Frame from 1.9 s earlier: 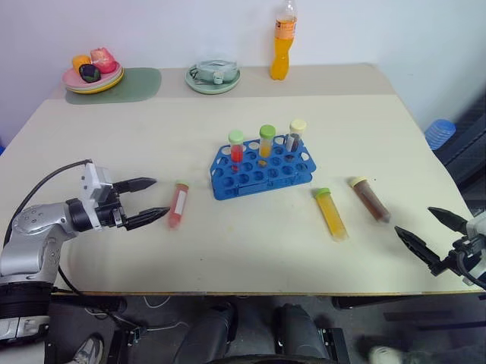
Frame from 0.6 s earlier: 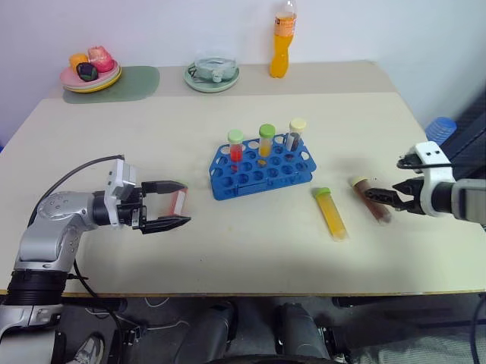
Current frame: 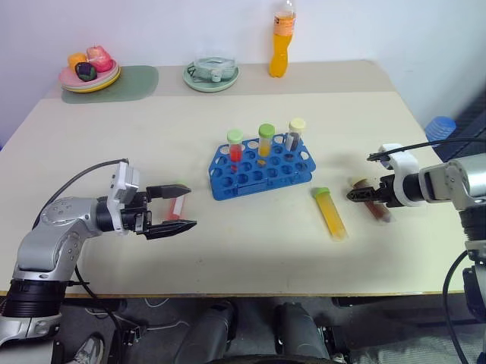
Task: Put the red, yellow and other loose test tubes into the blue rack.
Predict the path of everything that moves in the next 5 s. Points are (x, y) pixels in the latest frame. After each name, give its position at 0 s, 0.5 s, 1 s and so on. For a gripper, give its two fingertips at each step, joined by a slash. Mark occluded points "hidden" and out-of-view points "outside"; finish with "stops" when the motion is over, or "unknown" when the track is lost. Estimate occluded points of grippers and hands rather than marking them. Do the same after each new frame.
brown test tube with cream cap: (371, 200) (368, 197) (338, 174) (309, 150) (294, 143) (288, 145) (287, 155) (291, 157) stops
yellow test tube with green cap: (331, 214) (326, 212) (324, 212) (323, 212) (318, 211) (314, 211) (312, 212) (316, 210) stops
red test tube with pale green cap: (176, 206) (172, 207) (172, 207) (172, 206) (168, 208) (164, 210) (162, 211) (165, 210) stops
left gripper: (192, 190)/(197, 222) (191, 193)/(197, 224) (187, 188)/(196, 218) (184, 182)/(195, 211) (182, 184)/(196, 210) (181, 189)/(195, 215) (179, 191)/(193, 217) (181, 192)/(195, 218) (188, 188)/(201, 214) (192, 197)/(193, 235) (198, 196)/(196, 237)
right gripper: (346, 196)/(366, 192) (355, 194)/(364, 189) (327, 169)/(339, 163) (299, 144)/(313, 138) (284, 135)/(300, 129) (278, 138)/(294, 132) (271, 144)/(297, 133) (287, 158)/(318, 139) (298, 182)/(327, 164) (304, 197)/(330, 190) (304, 201)/(320, 195)

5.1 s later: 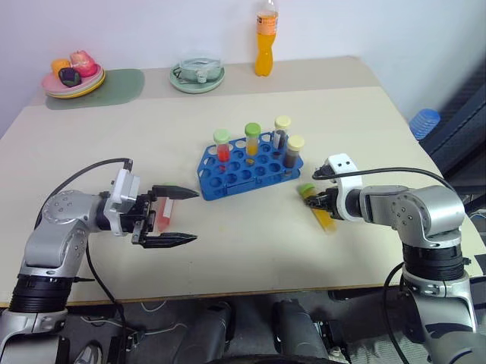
yellow test tube with green cap: (317, 208) (302, 198) (259, 156) (252, 149) (248, 150) (256, 164) (254, 162) (263, 163) (265, 163) stops
red test tube with pale green cap: (166, 209) (165, 209) (165, 209) (163, 209) (159, 211) (160, 209) (160, 209) (167, 207) (167, 206) (158, 206) (189, 177)
left gripper: (200, 195)/(197, 237) (199, 190)/(203, 228) (185, 169)/(200, 198) (180, 160)/(199, 186) (182, 155)/(203, 181) (175, 150)/(198, 171) (148, 165)/(176, 171) (174, 184)/(176, 190) (179, 189)/(180, 196) (168, 192)/(171, 201) (187, 166)/(200, 167)
right gripper: (304, 201)/(317, 195) (287, 196)/(300, 184) (245, 148)/(261, 139) (240, 139)/(257, 133) (238, 140)/(254, 136) (241, 151)/(270, 130) (265, 194)/(289, 165) (281, 203)/(299, 164) (284, 206)/(299, 166) (283, 208)/(298, 167) (288, 206)/(307, 168)

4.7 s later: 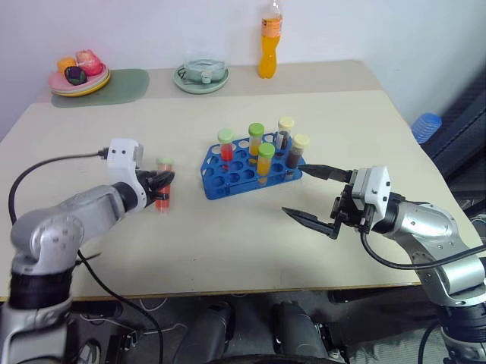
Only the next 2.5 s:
red test tube with pale green cap: (163, 185) (205, 172) (240, 162) (243, 164) (240, 169) (238, 169)
left gripper: (163, 174)/(175, 173) (203, 160)/(217, 163) (236, 150)/(252, 156) (238, 153)/(257, 161) (225, 158)/(253, 177) (181, 164)/(205, 184)
right gripper: (282, 207)/(297, 167) (293, 205)/(313, 169) (305, 207)/(329, 175) (318, 223)/(344, 194) (319, 221)/(345, 193) (317, 201)/(344, 178)

